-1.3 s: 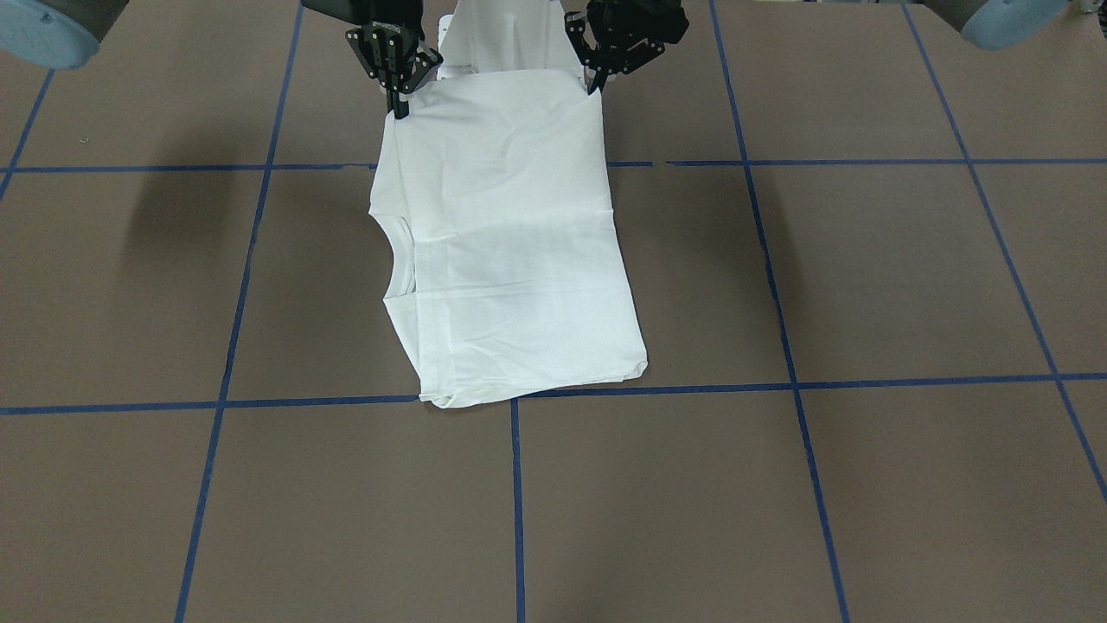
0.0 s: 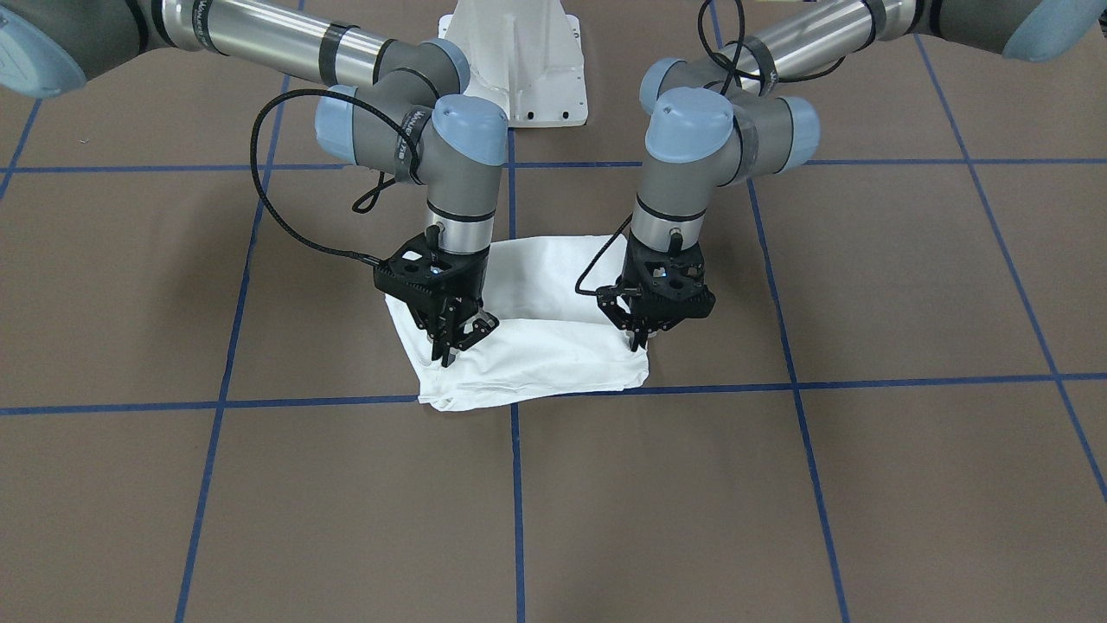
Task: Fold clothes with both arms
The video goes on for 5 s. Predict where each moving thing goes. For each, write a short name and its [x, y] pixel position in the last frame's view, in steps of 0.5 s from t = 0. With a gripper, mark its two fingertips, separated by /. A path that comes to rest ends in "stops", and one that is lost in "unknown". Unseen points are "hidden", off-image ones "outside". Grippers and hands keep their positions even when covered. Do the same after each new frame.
robot's left gripper: [636, 345]/[635, 345] [665, 358]/[615, 350] [656, 327]/[596, 313] [663, 356]/[601, 350] [738, 452]/[670, 457] [771, 473]/[700, 466] [775, 465]/[704, 457] [778, 454]/[706, 445] [779, 441]/[707, 430] [777, 402]/[706, 387] [852, 285]/[777, 263]
robot's right gripper: [445, 364]/[440, 361] [454, 382]/[408, 362] [428, 366]/[366, 344] [423, 360]/[361, 339] [444, 347]/[383, 327] [482, 317]/[427, 297] [490, 298]/[437, 277] [490, 361]/[437, 335] [428, 493]/[371, 461] [414, 492]/[350, 467] [208, 397]/[127, 393]

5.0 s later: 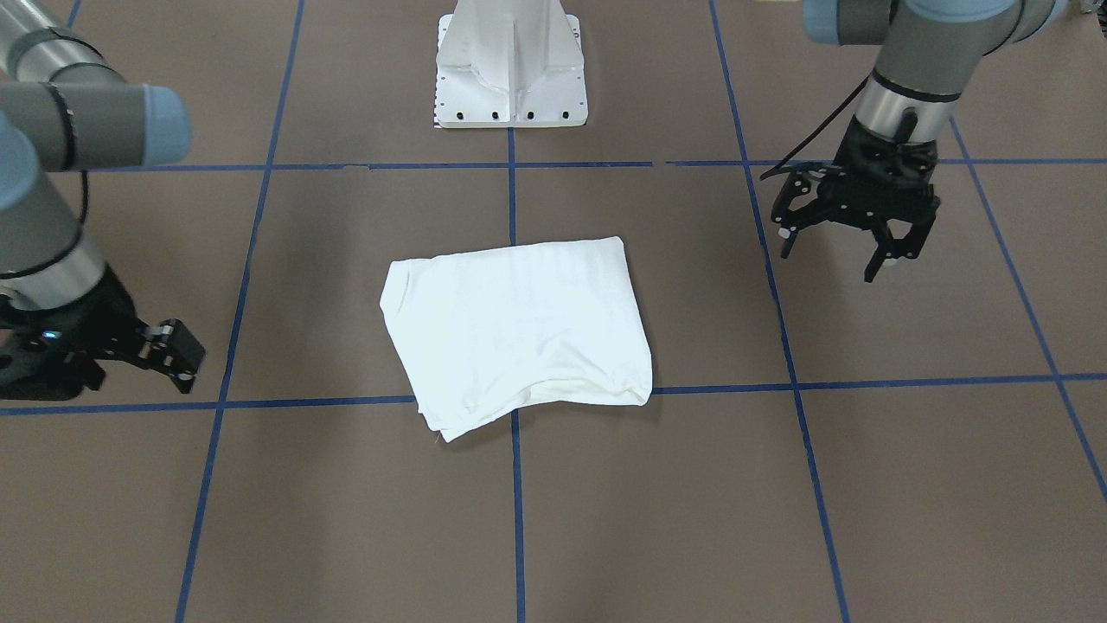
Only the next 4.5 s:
robot's left gripper: [861, 281]/[785, 259] [1030, 233]/[953, 212] outside/[1049, 213] outside outside outside outside outside stops
robot's right gripper: [194, 391]/[111, 388] outside outside outside stops

